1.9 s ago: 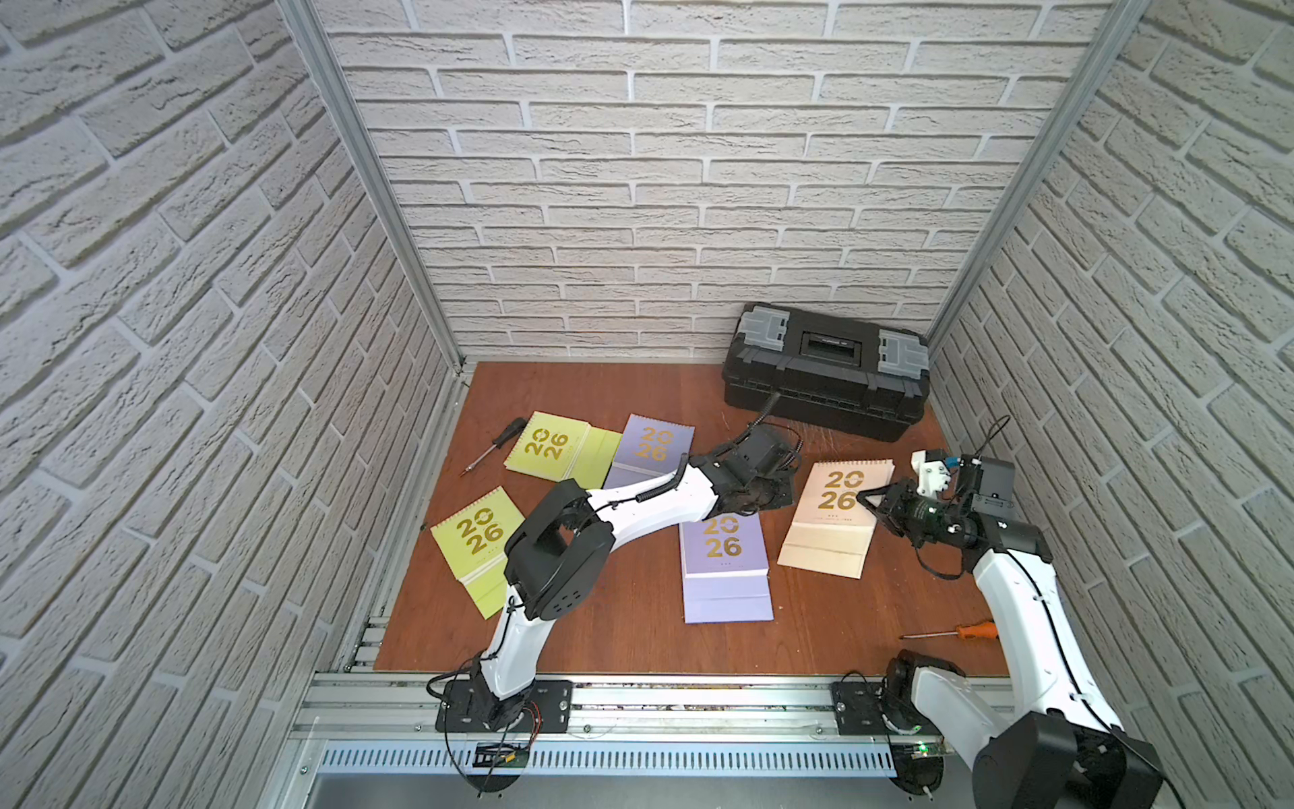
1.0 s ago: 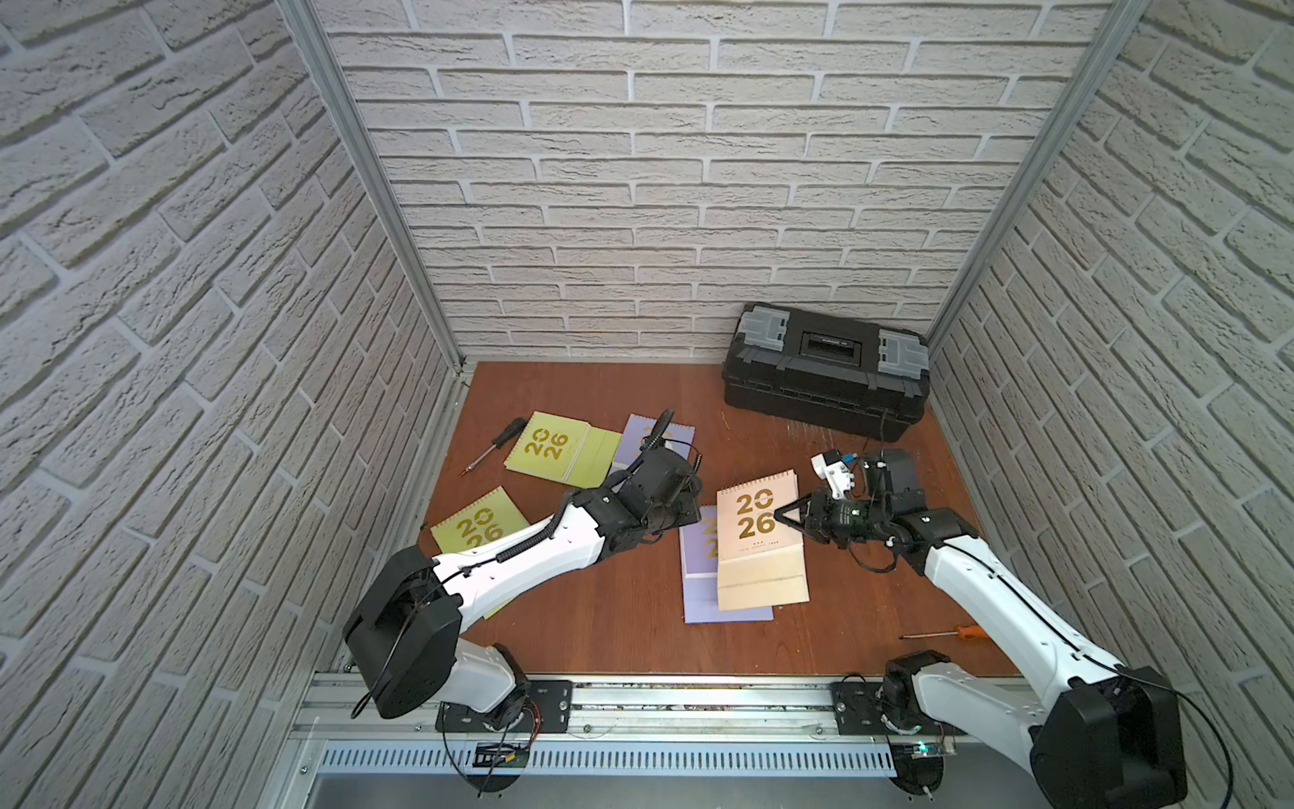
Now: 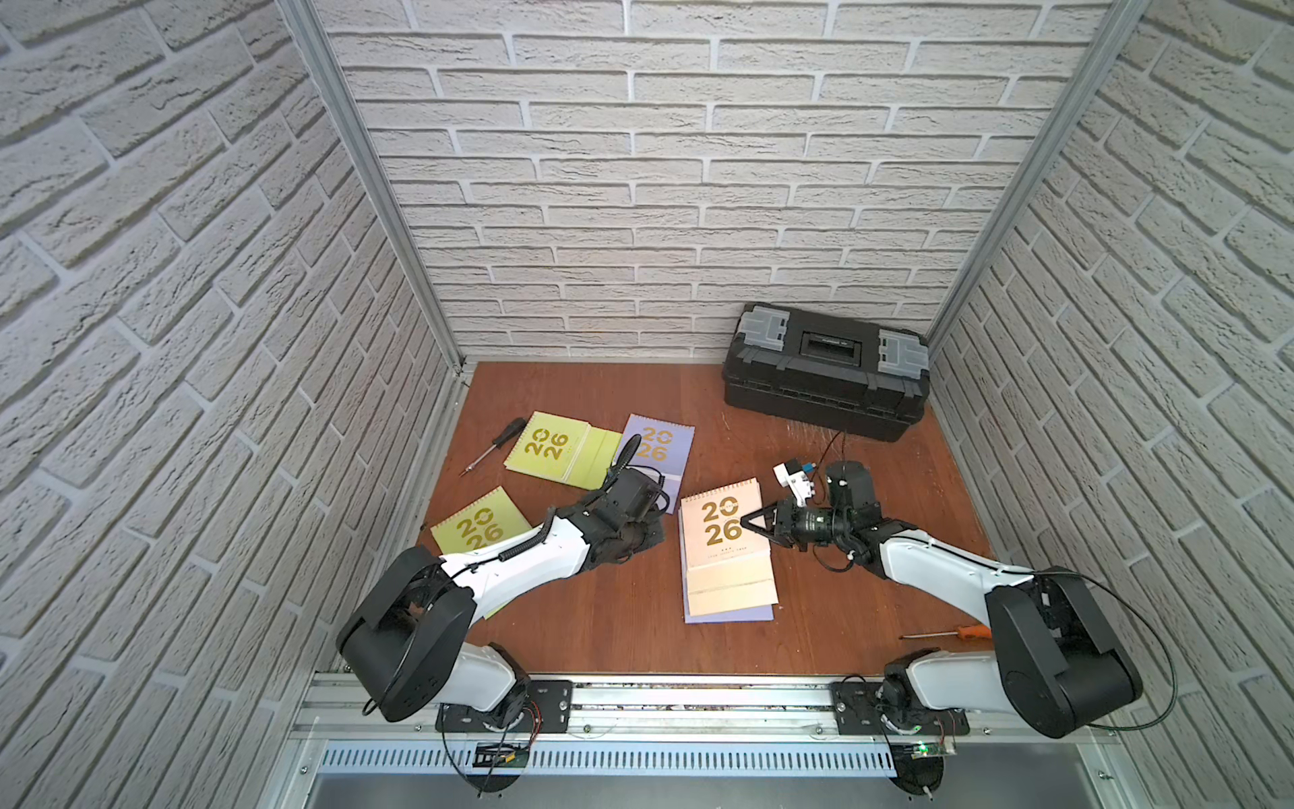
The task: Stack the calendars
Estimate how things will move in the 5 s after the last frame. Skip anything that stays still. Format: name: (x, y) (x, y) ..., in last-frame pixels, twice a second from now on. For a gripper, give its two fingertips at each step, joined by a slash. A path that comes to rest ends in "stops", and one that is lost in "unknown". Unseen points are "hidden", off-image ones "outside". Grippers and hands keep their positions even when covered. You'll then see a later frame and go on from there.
robot's left gripper: (653, 530)/(653, 529) (660, 538)/(661, 537) (667, 540)/(668, 539) (674, 538)/(674, 538) (679, 540)/(679, 540) (680, 541)/(680, 541) (680, 541)/(680, 541) (666, 536)/(666, 536) (618, 502)/(618, 502) (590, 468)/(591, 468) (601, 467)/(602, 467)
robot's right gripper: (741, 523)/(743, 525) (739, 524)/(741, 526) (737, 526)/(740, 528) (740, 533)/(745, 536) (742, 530)/(748, 534) (746, 531)/(753, 535) (755, 525)/(763, 529) (762, 510)/(772, 513) (730, 485)/(749, 491) (691, 471)/(710, 479) (682, 471)/(703, 482)

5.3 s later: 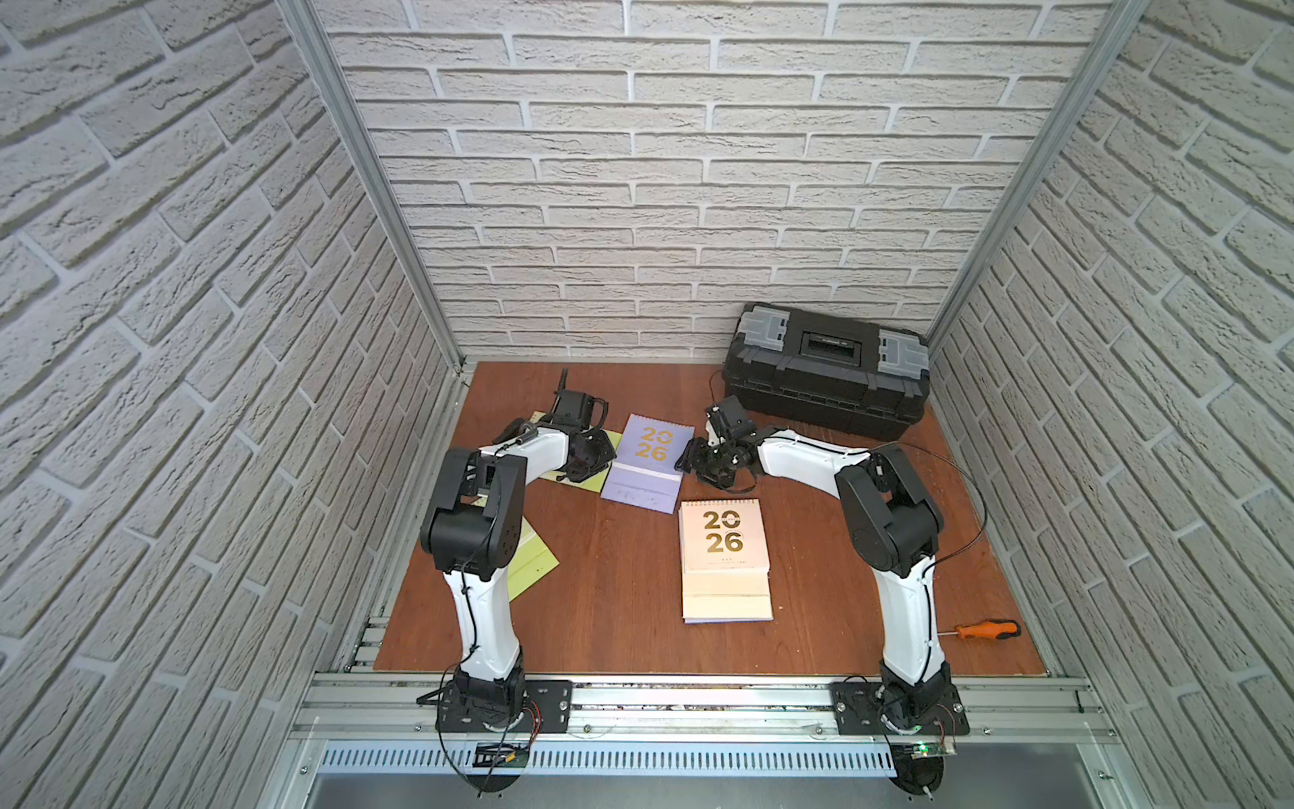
lavender 2026 calendar: (649, 463) (655, 463) (657, 463) (655, 458) (653, 451) (652, 444) (657, 447) (665, 446) (673, 445) (688, 457) (714, 489)
robot's left gripper: (606, 463)/(606, 463) (619, 461)/(619, 460) (621, 459)/(621, 459) (620, 456)/(621, 456) (617, 455)/(617, 454) (620, 458)/(620, 457) (620, 462)/(621, 461) (620, 452)/(620, 452) (616, 436)/(617, 436) (630, 449)/(631, 449) (644, 469)/(644, 468)
robot's right gripper: (676, 466)/(697, 476) (674, 461)/(694, 473) (674, 457)/(692, 471) (674, 448)/(688, 463) (675, 440)/(684, 455) (663, 434)/(668, 445) (670, 448)/(674, 454) (673, 444)/(674, 447) (681, 430)/(683, 433) (704, 456)/(706, 459) (729, 488)/(732, 491)

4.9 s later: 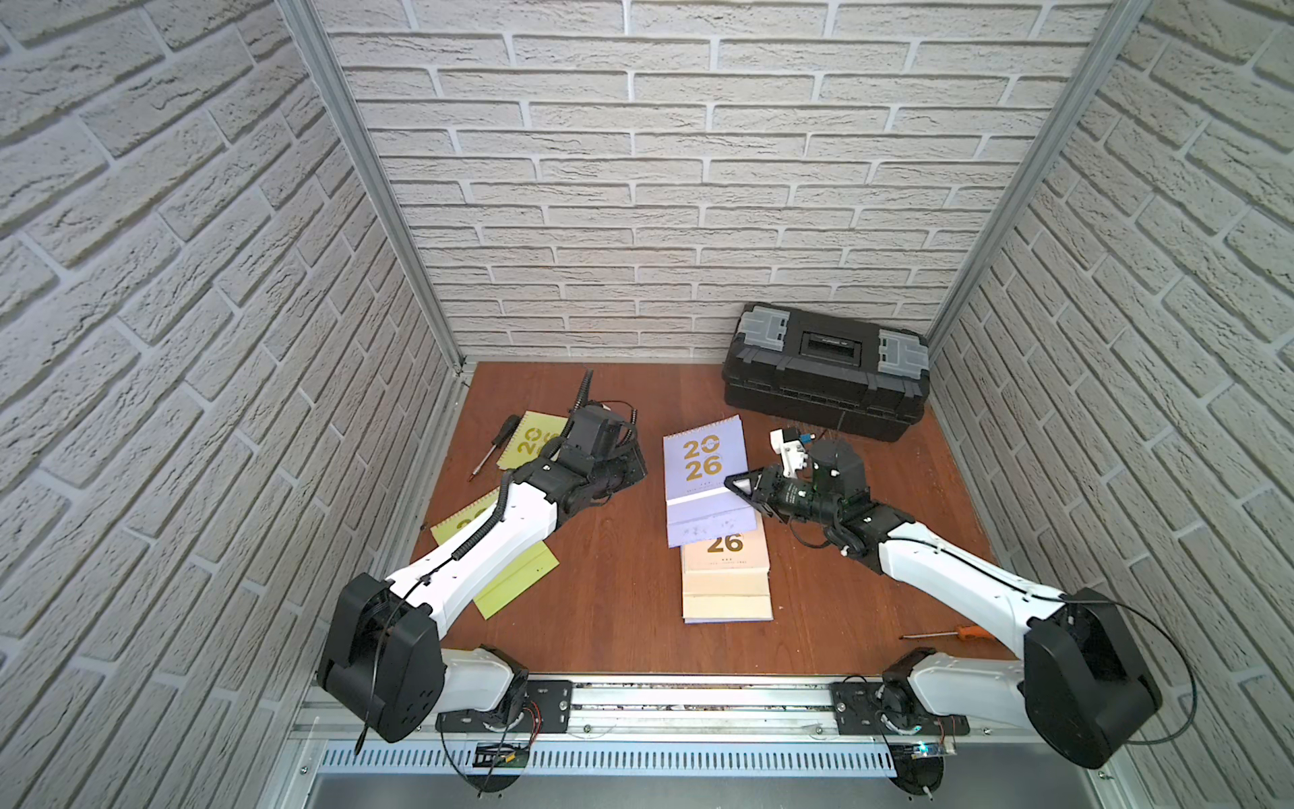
lavender 2026 calendar: (710, 481) (727, 516) (735, 538) (734, 547) (729, 548) (728, 550) (726, 553) stops
robot's left gripper: (640, 463)/(640, 462) (658, 491)/(659, 491) (666, 513)/(667, 513) (671, 523)/(671, 523) (671, 526)/(672, 526) (672, 528)/(672, 528) (674, 529)/(674, 529) (675, 531)/(675, 530) (677, 529)/(677, 529) (679, 530)/(680, 530) (661, 518)/(662, 518)
robot's right gripper: (725, 482)/(728, 484) (745, 521)/(748, 524) (752, 541)/(755, 543) (753, 546)/(756, 548) (747, 550)/(749, 552) (744, 550)/(747, 552) (745, 554)/(750, 558) (753, 558)/(759, 562) (756, 552)/(761, 555) (763, 549)/(773, 553) (756, 520)/(769, 524)

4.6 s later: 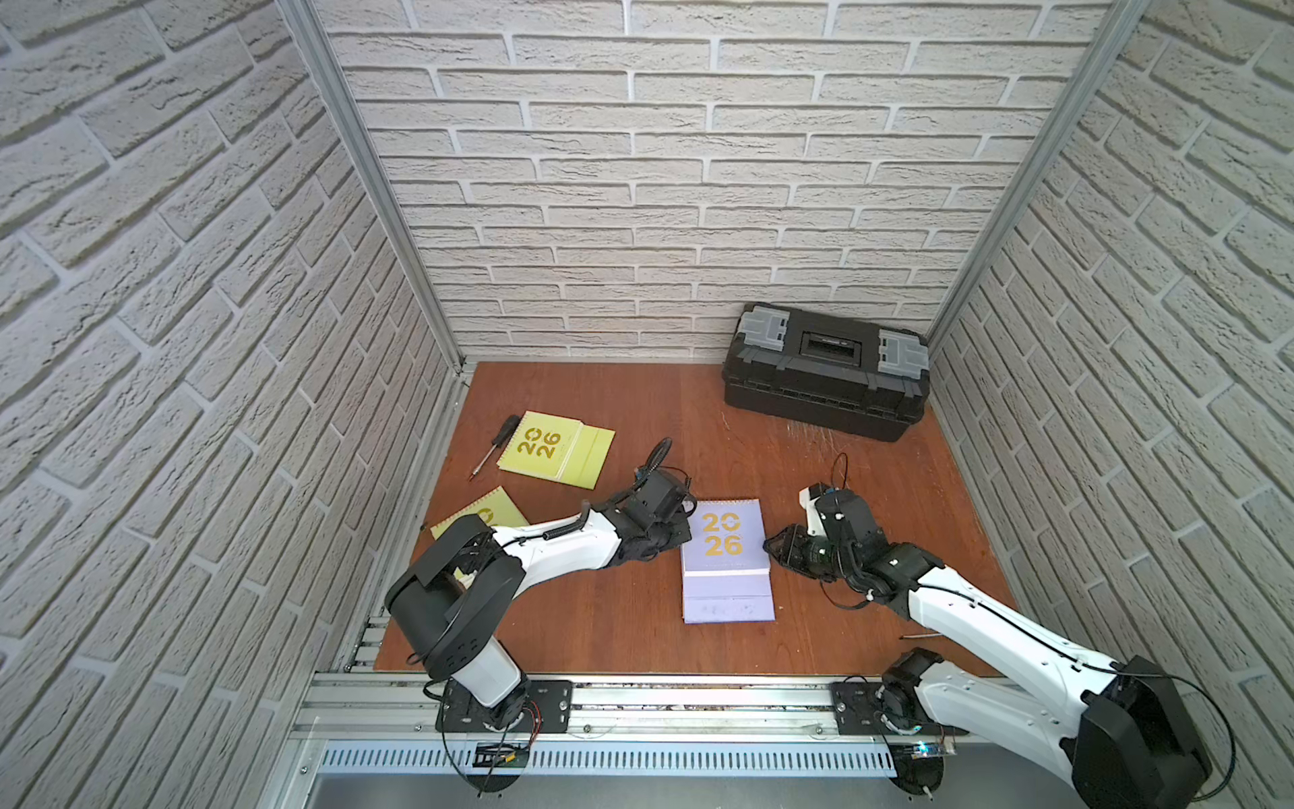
yellow-green 2026 calendar: (493, 550) (493, 550) (493, 550) (493, 550) (493, 550) (493, 550) (498, 548) (509, 543) (527, 539) stops
robot's left gripper: (679, 530)/(679, 530) (648, 510)/(648, 509) (546, 520)/(546, 520) (475, 541)/(475, 540) (433, 572)/(434, 571) (442, 575)/(442, 574) (446, 556)/(446, 556) (460, 525)/(461, 524) (498, 503)/(498, 503) stops
robot's right gripper: (764, 546)/(775, 551) (749, 511)/(762, 515) (674, 490)/(687, 492) (627, 486)/(639, 490) (619, 493)/(631, 498) (619, 493)/(632, 497) (610, 488)/(625, 493) (568, 512)/(590, 518) (564, 507)/(586, 515) (554, 503)/(575, 515) (546, 503)/(561, 515)

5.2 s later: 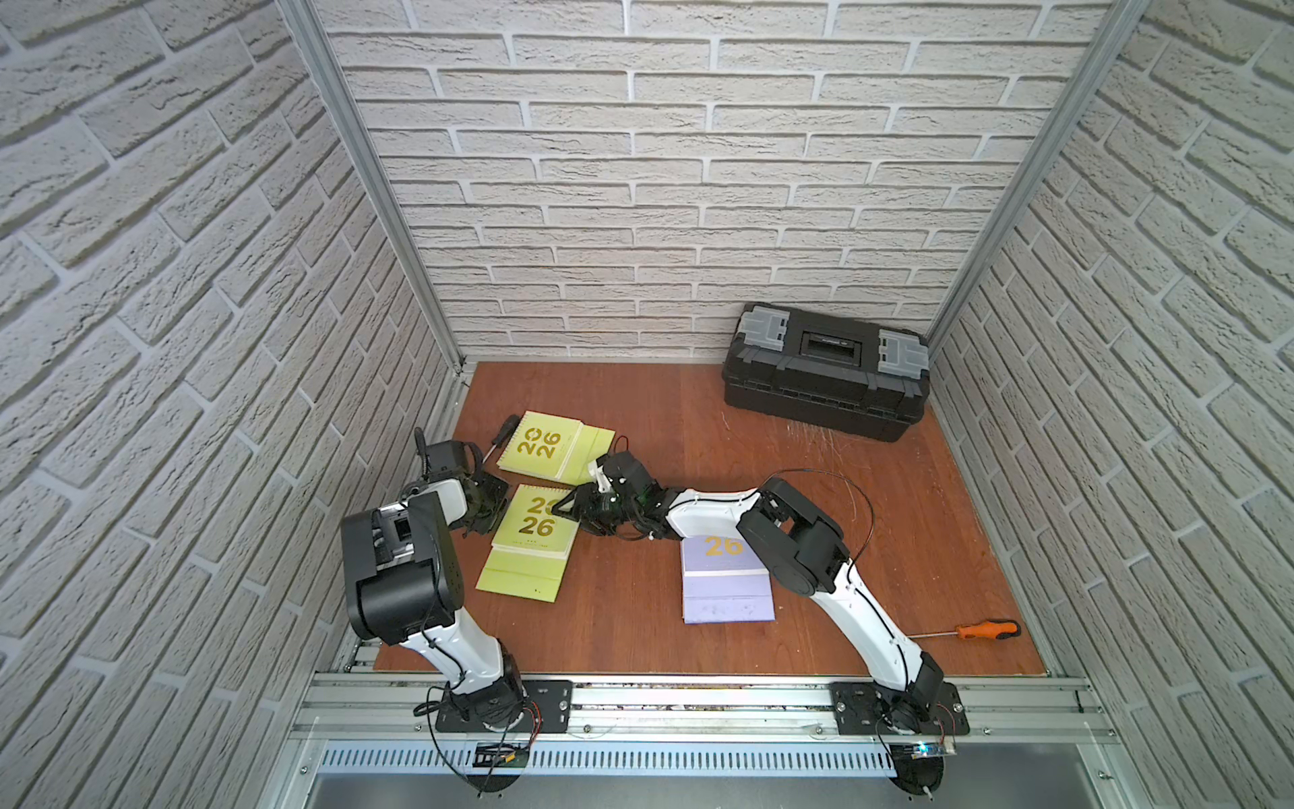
yellow-green 2026 calendar: (532, 542) (546, 540) (553, 539) (571, 529) (596, 515) (649, 508) (706, 520) (738, 542) stops
robot's left gripper: (510, 505)/(510, 505) (515, 513)/(515, 513) (520, 523)/(520, 522) (514, 514)/(515, 514) (537, 473)/(538, 472) (583, 466)/(583, 466) (620, 479)/(621, 479) (646, 496)/(647, 496) (664, 507)/(665, 507) (671, 520)/(671, 519) (671, 518)/(672, 518)
robot's right gripper: (553, 509)/(566, 519) (561, 499)/(572, 507) (564, 497)/(568, 500) (568, 493)/(572, 496) (595, 472)/(598, 474) (651, 457)/(654, 459) (706, 470)/(709, 472) (740, 494)/(742, 496) (741, 501)/(744, 503) stops

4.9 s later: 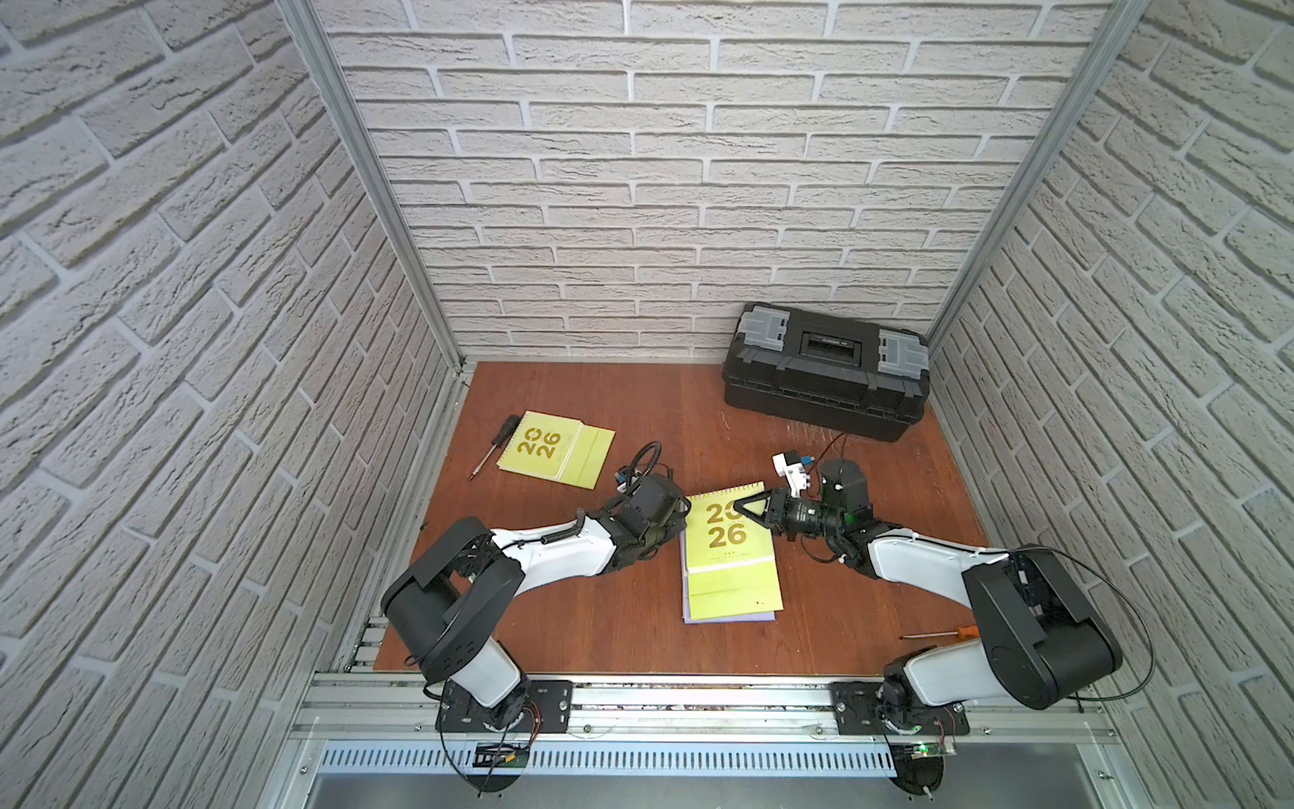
robot's left gripper: (671, 519)/(672, 518) (672, 518)/(672, 517) (672, 518)/(672, 517) (672, 518)/(673, 518) (673, 517)/(674, 517) (674, 517)/(674, 517) (674, 517)/(675, 517) (675, 517)/(675, 517) (589, 497)/(589, 496) (514, 520)/(514, 519) (514, 491)/(515, 490)
robot's right gripper: (735, 505)/(737, 507) (733, 504)/(734, 506) (732, 507)/(734, 510) (734, 513)/(740, 520) (740, 508)/(750, 515) (749, 509)/(762, 516) (752, 507)/(766, 515) (752, 507)/(766, 514) (754, 479)/(768, 485) (708, 431)/(730, 440) (672, 418)/(696, 428)

